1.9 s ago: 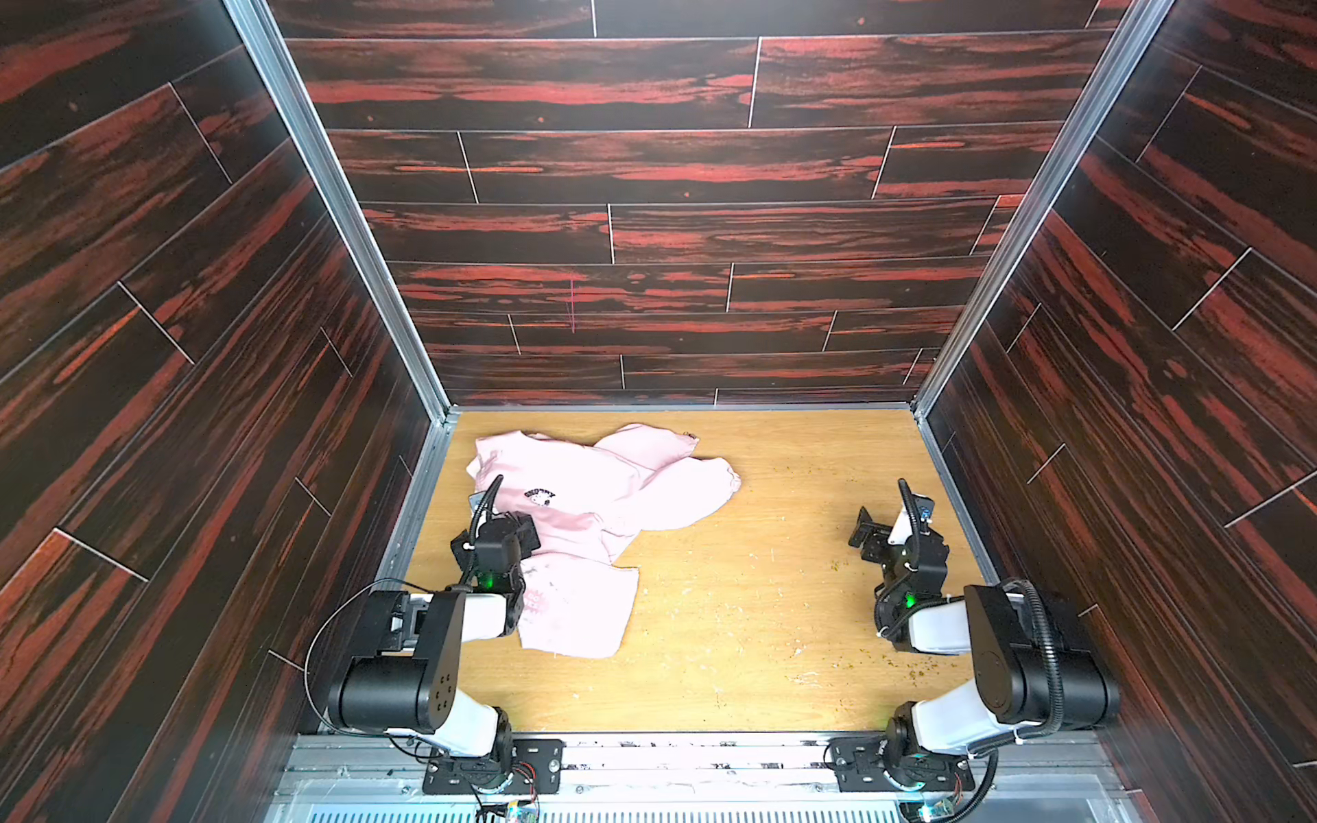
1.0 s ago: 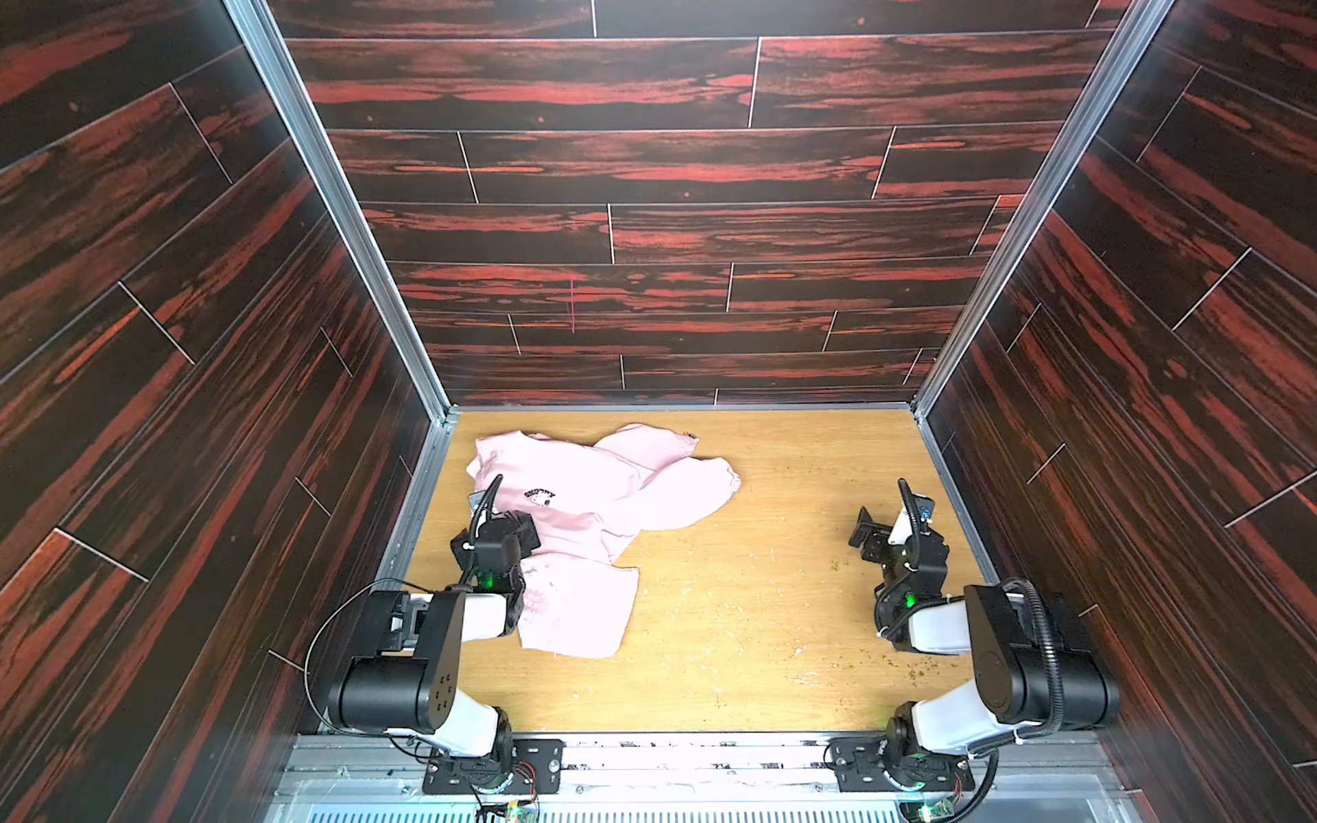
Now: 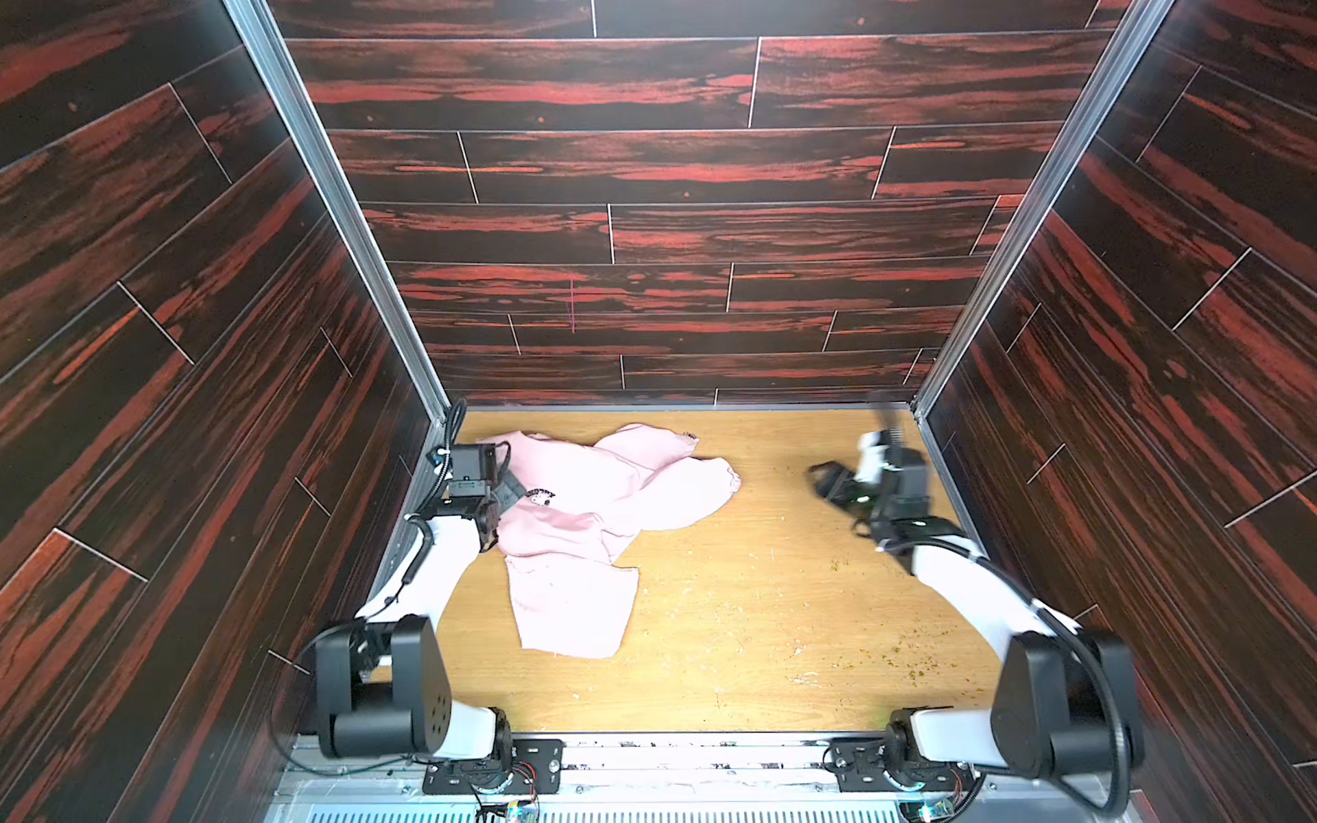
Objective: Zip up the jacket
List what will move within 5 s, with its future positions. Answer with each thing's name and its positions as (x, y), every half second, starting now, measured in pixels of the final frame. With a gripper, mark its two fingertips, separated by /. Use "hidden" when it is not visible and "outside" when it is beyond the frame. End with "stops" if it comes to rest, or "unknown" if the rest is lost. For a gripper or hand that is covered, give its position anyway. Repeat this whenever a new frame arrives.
pink jacket: (586, 518) (586, 518) (586, 518) (586, 518) (586, 518) (586, 518) (597, 510) (630, 508) (673, 506) (718, 506) (719, 503)
left gripper: (506, 475)/(525, 494) (494, 490)/(512, 506) (496, 481)/(514, 500) (519, 440)/(537, 461) (488, 477)/(506, 494) (504, 494)/(512, 502) (537, 446)/(545, 455) (637, 414)/(643, 421) (701, 403)/(707, 414) (702, 418)/(712, 437) (674, 417)/(682, 433)
right gripper: (811, 486)/(819, 465) (650, 539)/(658, 523) (613, 576)/(623, 564) (623, 578)/(632, 566) (636, 566)/(644, 551) (638, 572)/(646, 558) (636, 562)/(644, 547) (682, 542)/(692, 529) (723, 537)/(732, 523) (751, 547)/(757, 529) (761, 534)/(767, 520)

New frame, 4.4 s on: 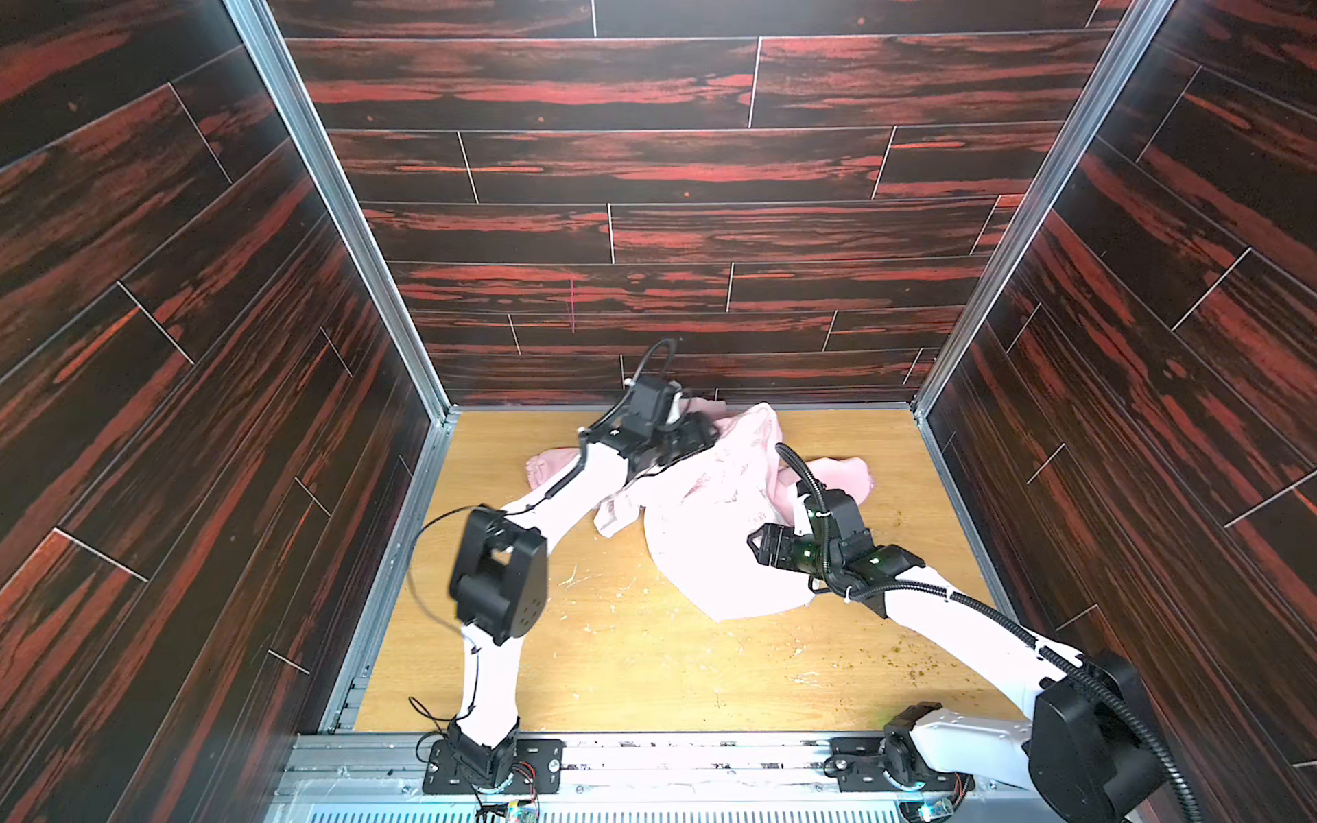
pink jacket: (718, 506) (719, 503) (720, 500) (716, 494) (696, 449) (693, 434) (691, 451) (691, 493) (683, 502) (658, 506) (656, 508)
left gripper: (708, 418)/(718, 438) (679, 417)/(688, 434) (651, 416)/(658, 429) (623, 401)/(630, 411) (572, 321)/(578, 329) (559, 312)/(565, 320) (565, 315)/(571, 323) (593, 344)/(600, 353) (591, 374)/(597, 383) (613, 407)/(628, 430) (658, 430)/(673, 453)
right gripper: (749, 549)/(755, 531) (759, 537)/(765, 522) (770, 524)/(774, 513) (778, 514)/(782, 506) (809, 467)/(813, 457) (846, 435)/(850, 425) (856, 418)/(860, 409) (827, 433)/(831, 424) (784, 471)/(788, 461) (735, 553)/(739, 545) (733, 556)/(737, 547)

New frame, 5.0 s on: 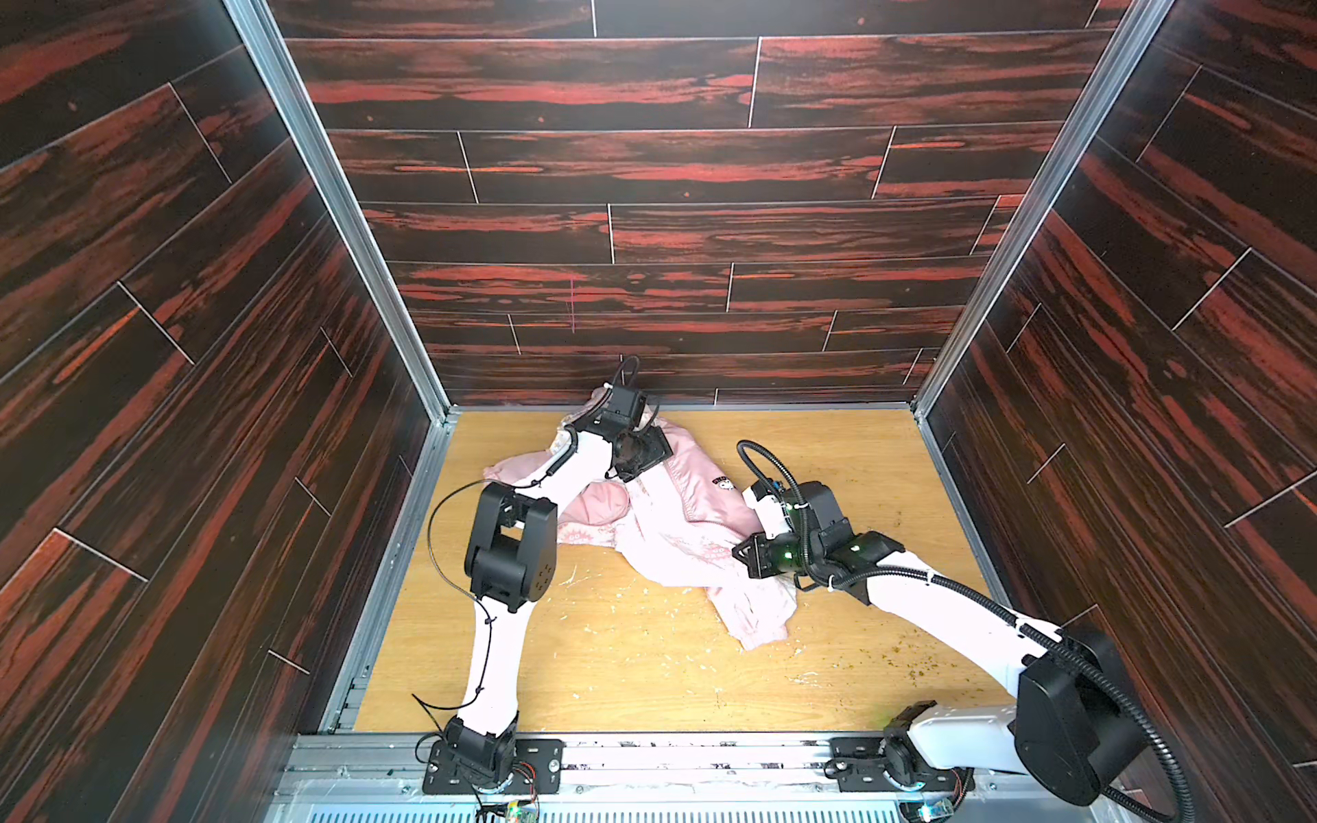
left gripper: (658, 430)/(673, 453) (661, 433)/(677, 453) (663, 442)/(675, 455) (660, 439)/(669, 449) (638, 408)/(645, 418) (609, 405)/(620, 420) (599, 451)/(617, 472) (601, 471)/(619, 492) (592, 467)/(610, 488) (590, 464)/(608, 484) (618, 482)/(629, 498)
right gripper: (733, 556)/(737, 547) (731, 553)/(735, 544) (729, 551)/(733, 543) (721, 546)/(725, 538) (676, 560)/(680, 551) (658, 576)/(663, 565) (691, 588)/(699, 574) (703, 599)/(709, 588) (667, 634)/(670, 626) (658, 633)/(660, 618) (687, 584)/(690, 573)

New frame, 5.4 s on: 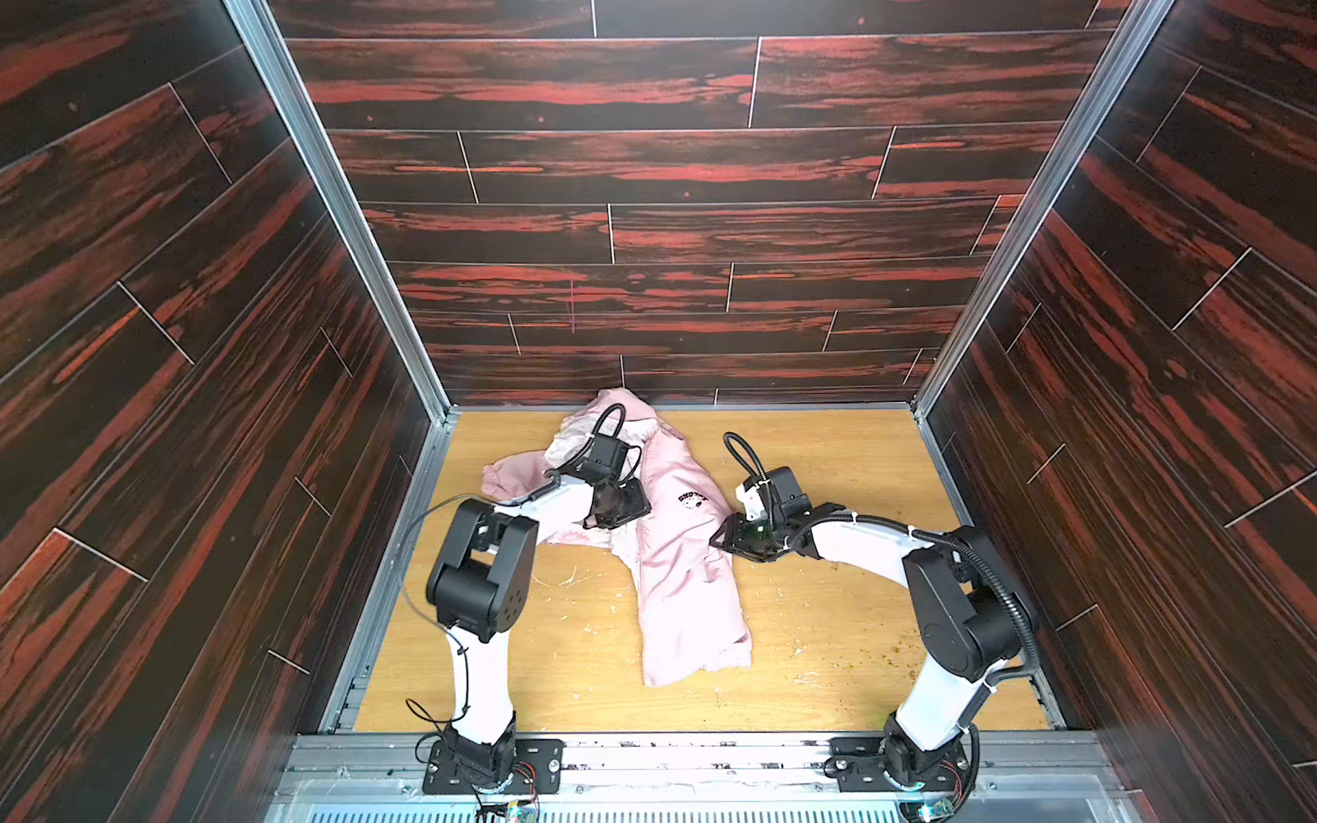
pink jacket: (644, 525) (678, 515) (693, 512) (694, 512) (694, 512) (694, 512) (694, 512) (694, 512) (691, 521) stops
left gripper: (640, 496)/(646, 508) (675, 479)/(682, 490) (695, 457)/(706, 477) (670, 475)/(689, 487) (636, 502)/(663, 502) (590, 440)/(602, 465) (605, 440)/(615, 462) (608, 440)/(614, 453) (637, 411)/(642, 421) (657, 392)/(662, 400) (661, 384)/(665, 392)
right gripper: (710, 545)/(714, 537) (758, 522)/(762, 514) (777, 516)/(781, 506) (754, 522)/(758, 510) (724, 529)/(728, 514) (720, 535)/(724, 520) (718, 529)/(722, 514) (713, 527)/(717, 513) (685, 497)/(691, 484) (659, 478)/(665, 467) (641, 491)/(645, 481)

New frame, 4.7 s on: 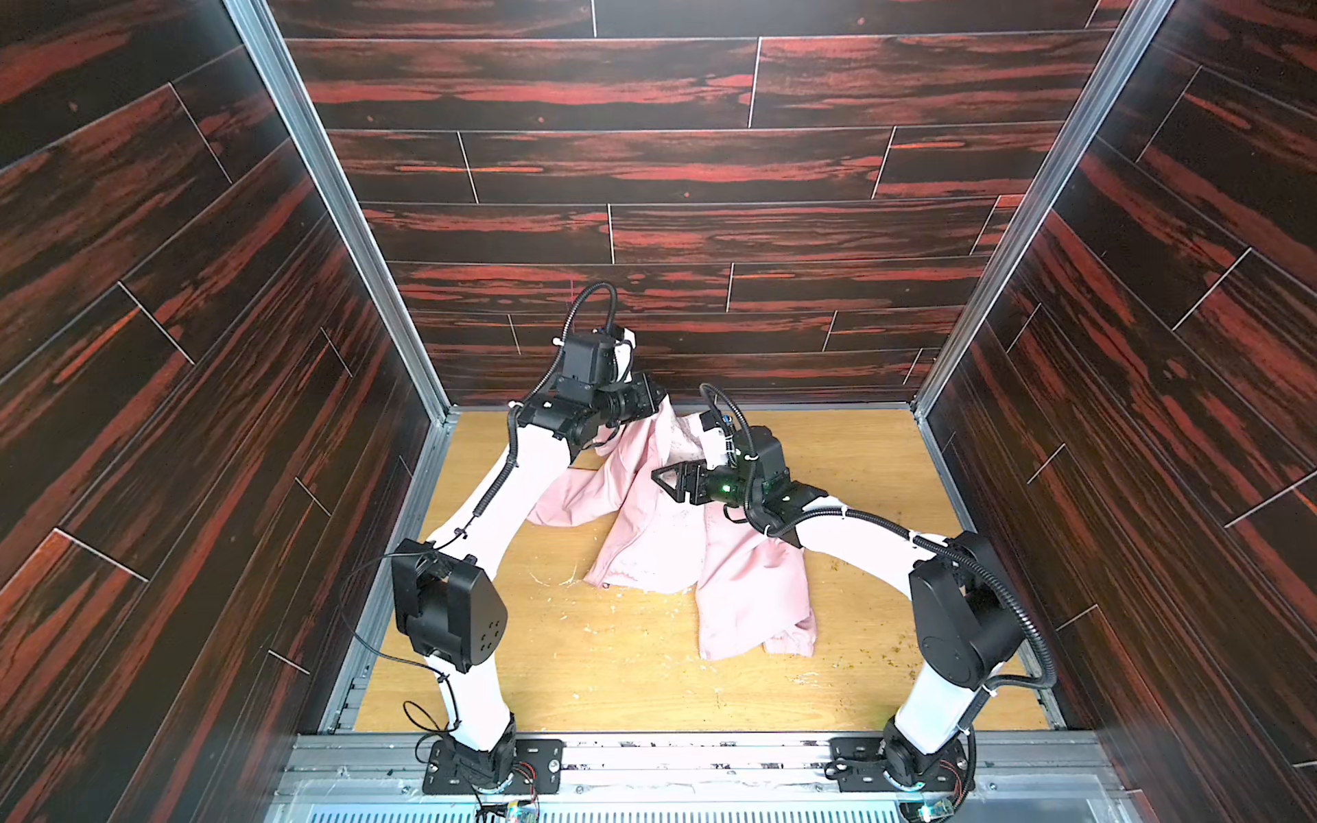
left gripper: (658, 391)/(663, 399) (662, 379)/(666, 388) (665, 379)/(669, 387) (636, 381)/(640, 389) (640, 394)/(645, 402) (689, 421)/(695, 428) (682, 405)/(688, 426) (662, 456)/(671, 481) (645, 518)/(655, 538) (639, 525)/(645, 537) (605, 504)/(611, 516)
right gripper: (652, 479)/(656, 469) (633, 499)/(637, 488) (619, 516)/(623, 508) (609, 515)/(613, 508) (639, 519)/(643, 513) (723, 531)/(727, 525) (734, 535)/(740, 523) (721, 552)/(728, 538) (703, 571)/(711, 559) (699, 576)/(705, 568) (688, 564)/(693, 556)

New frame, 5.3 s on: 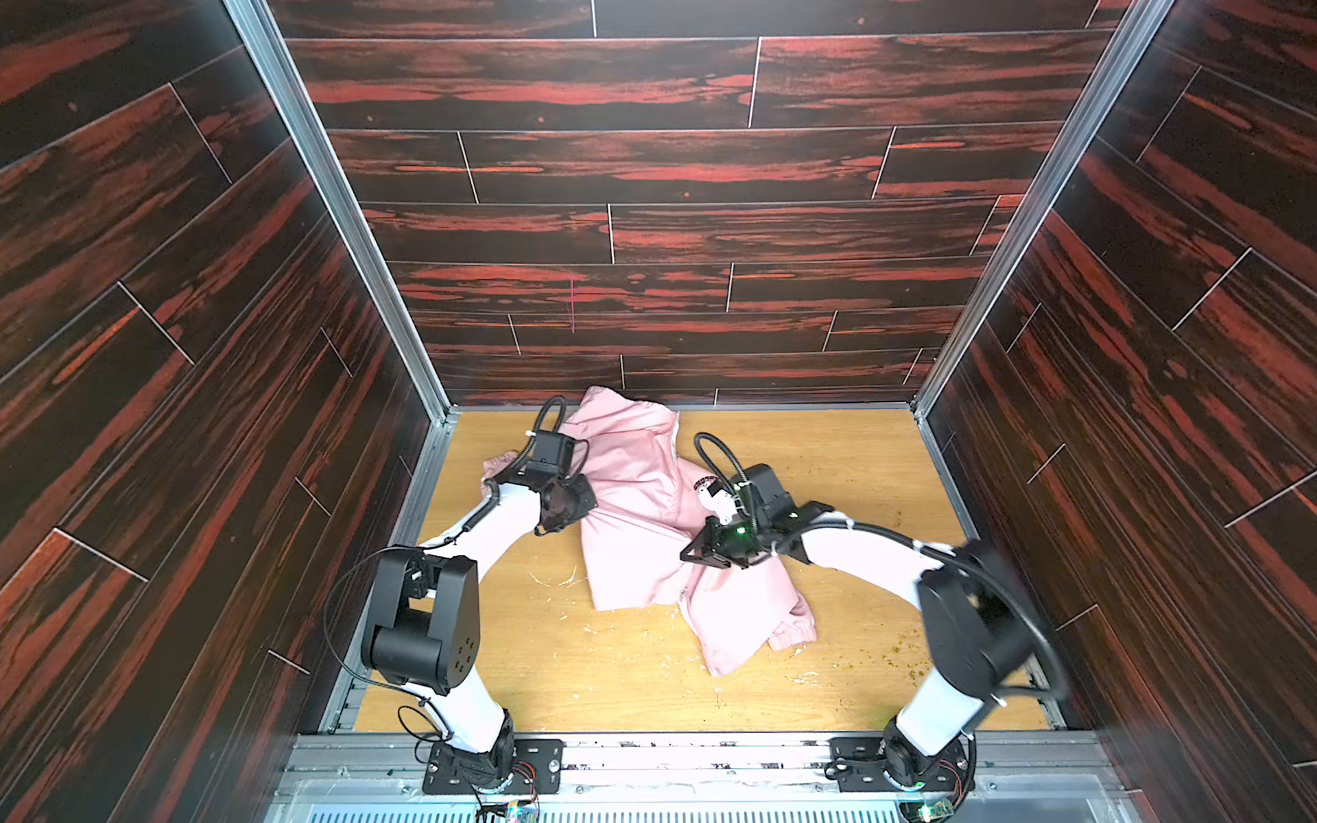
left gripper: (584, 492)/(591, 504) (554, 473)/(566, 498) (593, 523)/(608, 550) (593, 547)/(607, 567) (579, 548)/(587, 561) (573, 545)/(581, 558) (572, 545)/(580, 558) (572, 545)/(580, 558) (568, 532)/(582, 550) (563, 531)/(586, 545) (560, 539)/(591, 545)
right gripper: (681, 558)/(685, 549) (667, 549)/(673, 539) (667, 574)/(674, 560) (647, 569)/(652, 558) (634, 586)/(638, 577) (628, 598)/(632, 590) (628, 606)/(633, 599) (629, 613)/(634, 607) (630, 614)/(634, 607) (616, 564)/(620, 558) (603, 516)/(607, 510)

